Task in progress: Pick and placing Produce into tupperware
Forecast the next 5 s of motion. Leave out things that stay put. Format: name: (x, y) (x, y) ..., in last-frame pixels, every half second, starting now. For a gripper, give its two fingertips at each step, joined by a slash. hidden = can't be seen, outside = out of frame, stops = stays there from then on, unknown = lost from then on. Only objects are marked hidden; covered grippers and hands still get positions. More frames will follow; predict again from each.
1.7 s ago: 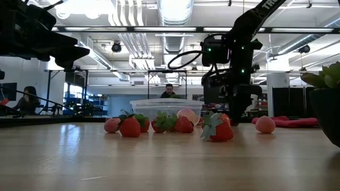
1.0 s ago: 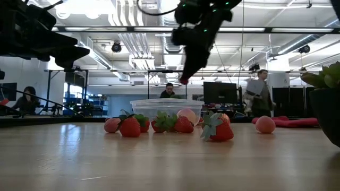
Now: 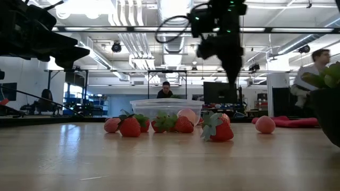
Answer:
pink peach: (265, 125) (265, 125) (265, 125) (265, 125) (265, 125) (231, 90) (179, 88) (167, 109) hidden hidden hidden
robot's right gripper: (231, 83)/(233, 87) (261, 95)/(258, 97) (273, 116)/(268, 117) (268, 130)/(262, 128) (266, 131)/(261, 129) (229, 91)/(228, 94) (176, 90)/(177, 91) (163, 102)/(165, 102) (167, 87)/(172, 87) (207, 96)/(213, 95) (217, 114)/(225, 113)

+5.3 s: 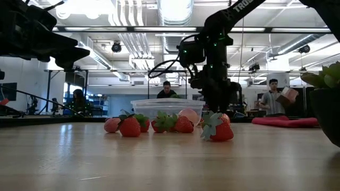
robot's right gripper: (214, 117)/(222, 116) (214, 121)/(223, 120) (217, 125)/(223, 124) (216, 122)/(220, 122) (179, 78)/(183, 81) (161, 87)/(169, 91) (215, 93)/(224, 94) (215, 114)/(227, 115) (215, 124)/(227, 123) (217, 127)/(224, 126) (215, 121)/(219, 121)

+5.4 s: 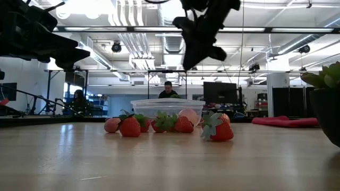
robot's right gripper: (184, 69)/(187, 71) (172, 97)/(176, 98) (176, 83)/(184, 84) (199, 86)/(207, 87) (193, 108)/(202, 108) (195, 114)/(202, 114) stops

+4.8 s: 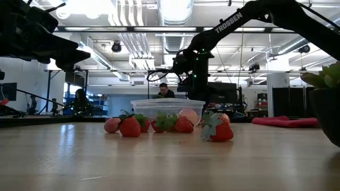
robot's right gripper: (196, 114)/(201, 114) (197, 118)/(204, 118) (197, 121)/(202, 121) (197, 119)/(199, 119) (193, 89)/(195, 90) (181, 85)/(183, 86) (172, 92)/(180, 96) (170, 91)/(179, 95) (157, 85)/(166, 91) (145, 74)/(155, 81) (131, 37)/(139, 47)

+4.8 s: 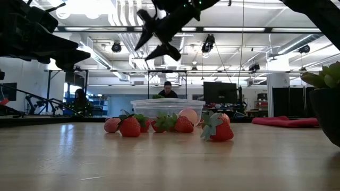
red strawberry: (200, 121) (200, 121) (200, 121) (200, 121) (200, 121) (200, 121) (200, 121) (200, 121) (199, 121) (197, 117) (192, 102)
robot's right gripper: (135, 51)/(144, 60) (130, 23)/(137, 33) (180, 60)/(188, 61) (200, 89)/(210, 90) (211, 105)/(220, 104) (198, 106)/(202, 107) (203, 113)/(203, 113) (198, 117)/(197, 117) (199, 123)/(199, 122) (196, 120)/(197, 120) (192, 103)/(194, 103)

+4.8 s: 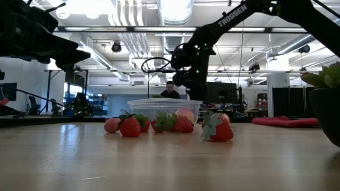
red strawberry: (195, 112) (189, 87) (176, 107) hidden hidden hidden hidden hidden hidden hidden hidden
robot's right gripper: (193, 112)/(194, 112) (187, 86)/(188, 88) (171, 85)/(174, 88) (173, 82)/(185, 86) (174, 110)/(185, 112) (179, 118)/(189, 119) (180, 119)/(188, 119) stops

